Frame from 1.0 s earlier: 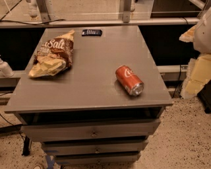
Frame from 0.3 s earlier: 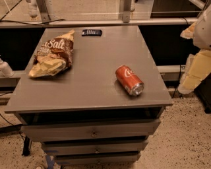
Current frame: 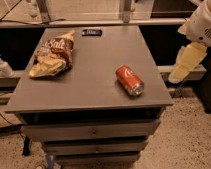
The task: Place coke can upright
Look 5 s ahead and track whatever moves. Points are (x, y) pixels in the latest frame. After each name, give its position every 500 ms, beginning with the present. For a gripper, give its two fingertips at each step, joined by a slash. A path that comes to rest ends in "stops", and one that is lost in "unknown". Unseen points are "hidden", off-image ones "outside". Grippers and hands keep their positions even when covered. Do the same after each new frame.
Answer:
red Coca-Cola can: (130, 81) (130, 81) (130, 81) (130, 81) (130, 81) (130, 81) (130, 81) (130, 81) (131, 79) (135, 69) (141, 63)
robot gripper with yellow fingers: (172, 80)/(179, 31) (154, 68)/(171, 29) (135, 58)/(160, 28) (121, 62)/(152, 36) (112, 70)/(147, 47) (106, 78)/(143, 58) (105, 86)/(140, 65) (111, 86)/(135, 69) (116, 81)/(131, 70) (120, 70)/(134, 60) (126, 62)/(138, 54)

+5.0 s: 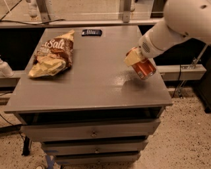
red Coca-Cola can: (141, 63) (142, 54) (143, 48) (143, 51) (142, 54) (143, 56) (143, 57) stops
robot gripper with yellow fingers: (126, 62)/(138, 54) (129, 51)/(139, 44) (131, 43)/(139, 36) (132, 47)/(140, 39) (132, 51)/(141, 42) (133, 53)/(143, 44) (134, 54)/(144, 45) (135, 55)/(146, 46) (135, 55)/(146, 47) (134, 56)/(147, 46) (133, 63)/(151, 44)

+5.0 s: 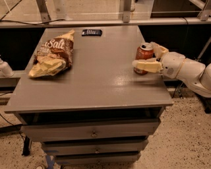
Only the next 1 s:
robot gripper with yellow fingers: (133, 63)/(151, 44) (142, 67)/(165, 40) (159, 63)/(186, 32)

